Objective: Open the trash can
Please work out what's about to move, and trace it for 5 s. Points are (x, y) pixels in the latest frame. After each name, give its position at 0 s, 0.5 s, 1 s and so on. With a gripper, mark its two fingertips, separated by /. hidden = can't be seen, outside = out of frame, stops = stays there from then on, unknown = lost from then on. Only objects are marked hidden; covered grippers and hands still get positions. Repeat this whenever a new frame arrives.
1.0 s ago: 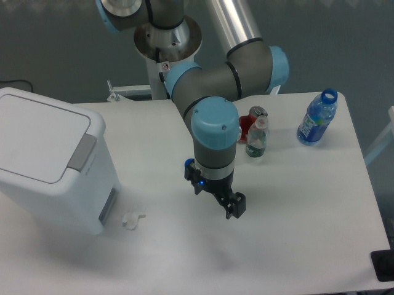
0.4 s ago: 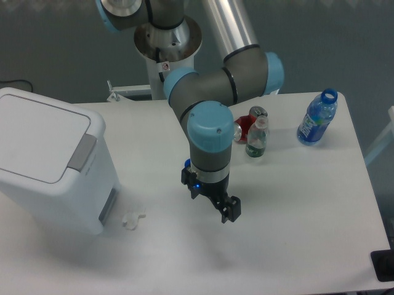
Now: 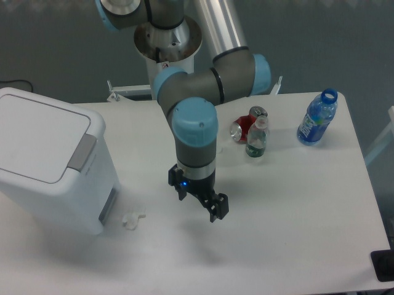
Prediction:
white trash can lid: (35, 136) (35, 136) (35, 136) (35, 136) (35, 136) (35, 136) (35, 136) (35, 136) (35, 136) (29, 131) (13, 116)
gripper: (212, 218)/(183, 199) (164, 209)/(153, 202) (114, 181)/(114, 181) (90, 162)/(90, 162) (86, 156)/(86, 156) stops

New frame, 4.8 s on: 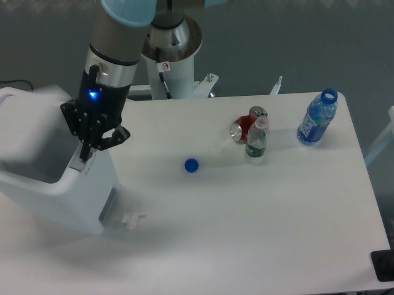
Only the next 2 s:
white trash can lid: (22, 124) (1, 106) stops
gripper: (86, 158)/(86, 158) (86, 157)/(86, 157) (130, 168)/(95, 149) (203, 199)/(167, 181) (230, 222)/(202, 199)

